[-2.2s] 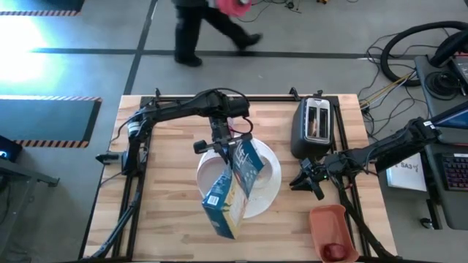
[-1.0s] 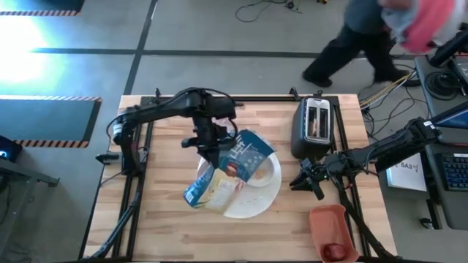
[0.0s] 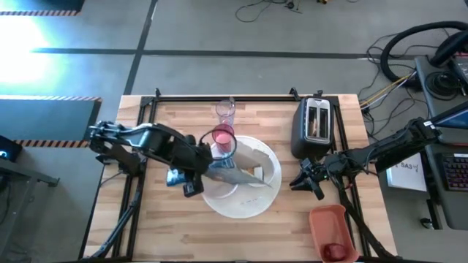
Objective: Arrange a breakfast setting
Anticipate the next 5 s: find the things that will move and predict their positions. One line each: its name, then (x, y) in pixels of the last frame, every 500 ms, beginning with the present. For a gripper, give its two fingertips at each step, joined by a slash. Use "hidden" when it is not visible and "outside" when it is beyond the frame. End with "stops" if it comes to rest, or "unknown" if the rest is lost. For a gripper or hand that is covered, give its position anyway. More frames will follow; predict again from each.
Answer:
blue cereal box: (218, 170) (225, 179) (230, 182) (234, 182) (235, 183) (235, 183) (236, 182) (238, 181) (241, 179) (243, 184) (245, 189)
robot's left gripper: (202, 172)/(202, 172) (214, 185)/(214, 185) (215, 182)/(215, 182) (218, 182)/(218, 182) (219, 183)/(219, 183) (219, 183)/(219, 183) (218, 181)/(218, 181) (222, 178)/(222, 178) (226, 177)/(226, 177) (227, 177)/(227, 177) (227, 186)/(227, 186)
robot's right gripper: (291, 190)/(290, 187) (291, 189)/(289, 186) (288, 184)/(287, 180) (287, 181)/(286, 179) (287, 181)/(286, 179) (285, 180)/(285, 179) (282, 192)/(280, 187) (269, 197)/(269, 188) (267, 193)/(267, 184) (266, 198)/(265, 188) (269, 207)/(266, 197)

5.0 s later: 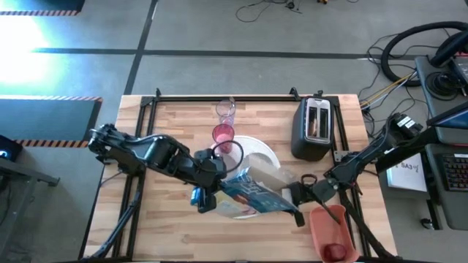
blue cereal box: (245, 189) (249, 188) (247, 188) (238, 185) (229, 183) (222, 180) (224, 175) (226, 174) (229, 173) (232, 170) (239, 170)
robot's left gripper: (227, 186)/(227, 186) (236, 190)/(236, 190) (235, 190)/(235, 191) (230, 182)/(230, 182) (223, 180)/(223, 180) (216, 175)/(216, 175) (212, 170)/(212, 170) (214, 167)/(214, 167) (216, 172)/(216, 172) stops
robot's right gripper: (269, 207)/(266, 197) (269, 206)/(267, 198) (269, 205)/(267, 198) (279, 195)/(278, 188) (295, 180)/(295, 173) stops

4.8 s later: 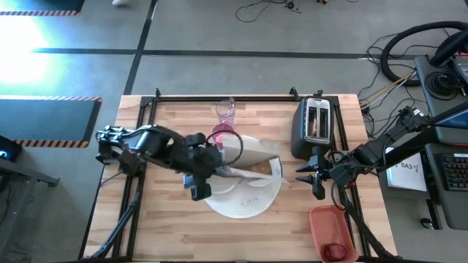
blue cereal box: (235, 167) (245, 175) (256, 179) (251, 176) (247, 180) (245, 183) (243, 189) (245, 189) (246, 189) (245, 191) (245, 194)
robot's left gripper: (215, 170)/(215, 170) (225, 179)/(225, 179) (238, 185)/(238, 185) (225, 179)/(225, 179) (227, 183)/(227, 183) (228, 189)/(228, 189) (231, 189)/(231, 189) (237, 183)/(237, 183) stops
robot's right gripper: (295, 179)/(295, 173) (290, 173)/(290, 167) (288, 177)/(287, 172) (279, 195)/(278, 187) (271, 190)/(270, 177) (276, 205)/(271, 192) (280, 213)/(273, 199) (276, 209)/(272, 196) (280, 205)/(279, 194) (274, 211)/(273, 200) (269, 216)/(268, 205)

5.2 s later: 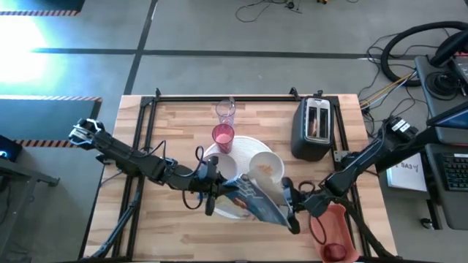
robot's left gripper: (239, 186)/(239, 186) (239, 198)/(239, 198) (236, 204)/(236, 204) (235, 198)/(235, 198) (236, 196)/(236, 196) (238, 196)/(238, 196) (239, 197)/(239, 197) (240, 197)/(240, 197) (239, 198)/(239, 198) (234, 202)/(234, 202) (228, 203)/(227, 206)
robot's right gripper: (267, 214)/(266, 202) (267, 215)/(266, 202) (270, 219)/(268, 207) (277, 224)/(276, 212) (272, 214)/(273, 202) (270, 208)/(271, 196) (264, 209)/(266, 196) (264, 204)/(265, 198) (264, 200)/(264, 199) (267, 203)/(267, 202) (272, 202)/(272, 201)

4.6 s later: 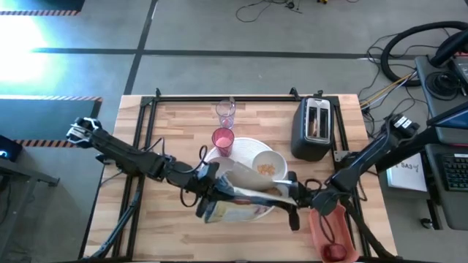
blue cereal box: (246, 196) (249, 197) (246, 199) (246, 199) (246, 199) (256, 190) (272, 184) (285, 186) (294, 191) stops
robot's left gripper: (232, 201)/(232, 201) (228, 203)/(227, 206) (229, 203)/(229, 203) (230, 205)/(230, 205) (223, 205)/(221, 210) (217, 209)/(213, 218) (217, 205)/(214, 213) (226, 184)/(226, 192) (242, 180)/(243, 189) (259, 176)/(261, 182) (268, 184)/(268, 188)
robot's right gripper: (269, 203)/(269, 201) (271, 202)/(271, 201) (262, 207)/(263, 198) (259, 201)/(259, 200) (264, 202)/(264, 201) (275, 201)/(275, 201) (299, 195)/(300, 194) (306, 196)/(307, 196) (313, 199)/(313, 199) (309, 197)/(309, 197) (304, 192)/(304, 192)

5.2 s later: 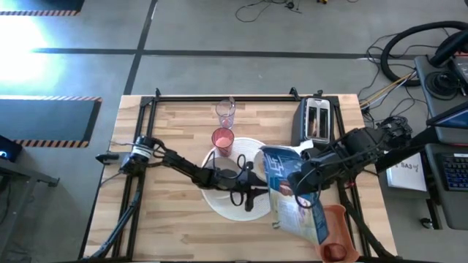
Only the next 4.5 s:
blue cereal box: (295, 194) (302, 202) (307, 206) (304, 199) (304, 198) (301, 200) (299, 201) (298, 200) stops
robot's left gripper: (271, 186)/(271, 189) (283, 201)/(283, 205) (287, 209)/(287, 209) (287, 206)/(287, 206) (286, 211)/(286, 211) (284, 215)/(284, 215) (284, 217)/(284, 217) (284, 216)/(284, 216) stops
robot's right gripper: (305, 194)/(305, 194) (313, 202)/(314, 202) (313, 202)/(314, 202) (304, 189)/(305, 189) (301, 187)/(302, 187) (296, 184)/(297, 185) (294, 185)/(295, 185) (285, 178)/(286, 178) (284, 173)/(285, 173) (284, 173)/(285, 173)

